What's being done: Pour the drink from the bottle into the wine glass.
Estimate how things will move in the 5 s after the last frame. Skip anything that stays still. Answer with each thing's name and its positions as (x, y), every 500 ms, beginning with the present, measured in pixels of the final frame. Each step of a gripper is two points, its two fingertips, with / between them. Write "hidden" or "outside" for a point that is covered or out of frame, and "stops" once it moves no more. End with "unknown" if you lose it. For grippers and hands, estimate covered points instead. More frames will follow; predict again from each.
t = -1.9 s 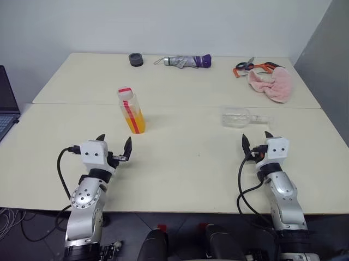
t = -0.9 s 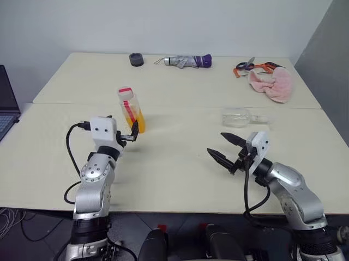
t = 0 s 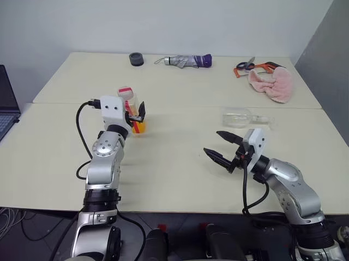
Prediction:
clear bottle of orange drink: (132, 112) (132, 112) (132, 112) (132, 112) (132, 112) (149, 117) (182, 131) (202, 143) (205, 146) (204, 145) (203, 145)
bottle cap with red stripe: (125, 93) (125, 93) (125, 93) (125, 93) (127, 93) (145, 99) (181, 113) (204, 126) (208, 129) stops
left gripper: (118, 98)/(143, 101) (119, 96)/(144, 99) (119, 95)/(144, 98) (122, 96)/(141, 98) (124, 97)/(139, 99) (142, 102)/(158, 106) (181, 116)/(193, 125) (206, 128)/(213, 142) (210, 131)/(216, 146) stops
right gripper: (203, 148)/(216, 132) (203, 146)/(216, 130) (203, 145)/(216, 129) (203, 145)/(216, 129) (202, 144)/(215, 129) (207, 146)/(221, 131) (219, 150)/(234, 134) (209, 140)/(225, 121) (196, 136)/(211, 116) (197, 133)/(207, 120) (198, 136)/(202, 121)

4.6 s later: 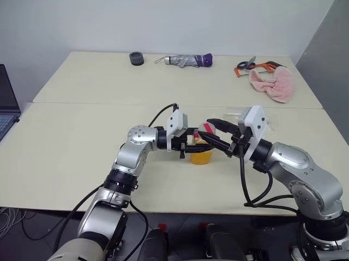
clear bottle of orange drink: (203, 145) (202, 145) (203, 142) (204, 141) (204, 141) (200, 139) stops
bottle cap with red stripe: (207, 130) (205, 130) (206, 126) (207, 125) (207, 125) (203, 122) stops
left gripper: (208, 130)/(215, 146) (207, 131)/(214, 147) (209, 127)/(216, 143) (209, 126)/(215, 142) stops
right gripper: (197, 132)/(207, 120) (198, 137)/(201, 121) (190, 133)/(207, 114) (191, 129)/(207, 114) (195, 126)/(205, 116) (199, 131)/(210, 111) (193, 120)/(212, 106) (192, 118)/(207, 109) (193, 125)/(197, 113) (193, 133)/(203, 110) (187, 125)/(204, 102)

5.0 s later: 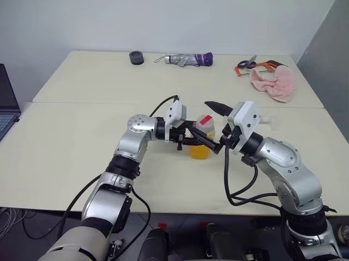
clear bottle of orange drink: (202, 139) (202, 138) (203, 138) (200, 137) (200, 137) (201, 138) (201, 138) (201, 138) (201, 138) (200, 137) (192, 132)
bottle cap with red stripe: (205, 122) (206, 122) (206, 121) (203, 120) (203, 121) (203, 121) (203, 121) (204, 121) (204, 116) (235, 132) (257, 155)
left gripper: (207, 125)/(213, 141) (207, 124)/(213, 140) (208, 123)/(214, 139) (206, 123)/(212, 138) (206, 123)/(212, 139) (206, 123)/(212, 139) (206, 123)/(212, 139) (206, 123)/(212, 139) (206, 123)/(212, 139) (205, 123)/(211, 139) (196, 118)/(203, 132)
right gripper: (187, 125)/(204, 102) (194, 126)/(212, 104) (201, 126)/(219, 105) (207, 125)/(227, 104) (211, 127)/(229, 107) (211, 135)/(227, 114) (200, 131)/(215, 109) (192, 126)/(204, 108) (193, 121)/(202, 105) (225, 133)/(233, 123) (244, 143)/(259, 133)

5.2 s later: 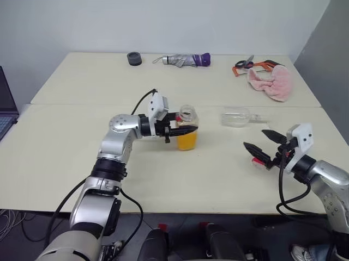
clear bottle of orange drink: (187, 128) (125, 108) (109, 107) (110, 107) (108, 107) (107, 108) (109, 107) (108, 107) (104, 109) (101, 109) (106, 108)
clear wine glass: (245, 117) (246, 118) (245, 117) (246, 118) (245, 118) (244, 118) (246, 118) (244, 117) (237, 114) (211, 105) (180, 103)
left gripper: (190, 114)/(198, 128) (118, 96)/(134, 100) (101, 96)/(118, 99) (95, 110)/(120, 113) (127, 118)/(148, 128) (162, 122)/(180, 139) (181, 130)/(195, 151) (186, 130)/(199, 151) (182, 130)/(195, 150) (158, 132)/(174, 148) (143, 133)/(160, 147)
right gripper: (243, 142)/(261, 130) (172, 138)/(184, 115) (158, 134)/(170, 113) (165, 142)/(178, 121) (205, 138)/(232, 118) (243, 130)/(277, 112) (257, 126)/(261, 110) (253, 122)/(260, 105) (248, 115)/(250, 109) (218, 111)/(221, 107) (178, 116)/(183, 114)

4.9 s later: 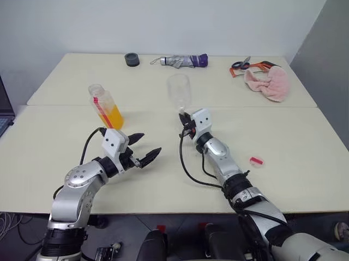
clear bottle of orange drink: (106, 108) (106, 108) (105, 108) (105, 108) (107, 108) (107, 108) (108, 107) (109, 107) (110, 106) (116, 102) (142, 88)
clear wine glass: (180, 101) (179, 113) (178, 113) (178, 113) (179, 113) (179, 113) (180, 113) stops
left gripper: (145, 134)/(161, 148) (139, 132)/(156, 145) (132, 113)/(151, 130) (131, 103)/(150, 122) (129, 110)/(148, 127) (107, 132)/(129, 140) (90, 118)/(114, 124) (93, 106)/(117, 112) (97, 96)/(119, 102) (107, 95)/(123, 100) (137, 82)/(150, 87)
right gripper: (179, 114)/(184, 112) (176, 124)/(182, 122) (175, 125)/(180, 123) (173, 131)/(183, 125) (178, 143)/(193, 130) (192, 164)/(203, 145) (189, 170)/(198, 145) (189, 170)/(198, 145) (187, 167)/(197, 141) (183, 156)/(195, 131) (186, 144)/(201, 121)

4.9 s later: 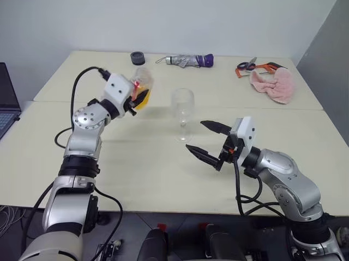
clear bottle of orange drink: (140, 89) (147, 82) (154, 74) (160, 68) (161, 65) (160, 61) (159, 59) (158, 58) (158, 58) (163, 59) (161, 56)
left gripper: (135, 83)/(149, 89) (145, 79)/(156, 79) (155, 75)/(162, 69) (164, 72)/(168, 60) (165, 69)/(169, 58) (163, 65)/(168, 53) (162, 63)/(166, 51) (161, 62)/(165, 50) (161, 62)/(165, 50) (165, 60)/(167, 48) (166, 54)/(161, 43)
right gripper: (185, 145)/(200, 122) (190, 140)/(206, 118) (195, 135)/(212, 114) (200, 131)/(218, 112) (201, 132)/(218, 113) (200, 134)/(217, 114) (200, 135)/(216, 115) stops

